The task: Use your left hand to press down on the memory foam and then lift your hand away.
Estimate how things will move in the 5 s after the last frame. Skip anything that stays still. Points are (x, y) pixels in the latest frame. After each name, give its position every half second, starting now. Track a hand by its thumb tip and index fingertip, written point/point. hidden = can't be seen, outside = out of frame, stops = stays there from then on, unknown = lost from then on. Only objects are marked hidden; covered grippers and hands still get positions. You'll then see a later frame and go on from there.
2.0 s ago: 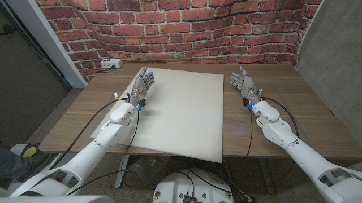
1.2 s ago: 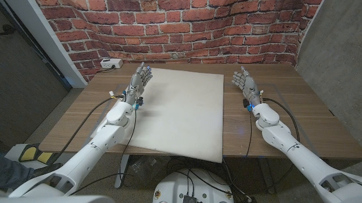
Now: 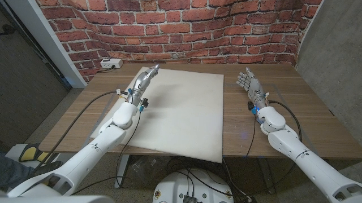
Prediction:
left robot hand: (158, 65)/(158, 67) (163, 69)/(165, 70) (167, 71)/(172, 74) (170, 75)/(176, 78) (172, 78)/(179, 83) (173, 82)/(182, 89) (175, 85)/(183, 92) (175, 88)/(184, 95) (178, 91)/(186, 99) (179, 93)/(187, 101) (180, 95)/(188, 103)

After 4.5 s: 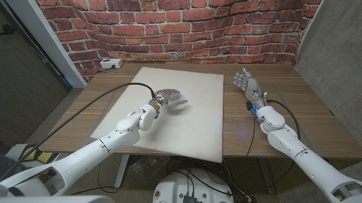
left robot hand: (179, 93)/(187, 101) (180, 95)/(188, 103) (181, 96)/(188, 105) (181, 97)/(189, 105) stops

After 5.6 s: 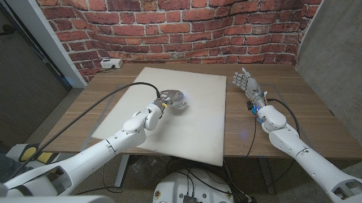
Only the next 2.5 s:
left robot hand: (183, 95)/(187, 104) (183, 91)/(188, 99) (183, 86)/(187, 93) (183, 82)/(186, 86) (180, 77)/(180, 79) (176, 74)/(175, 76)

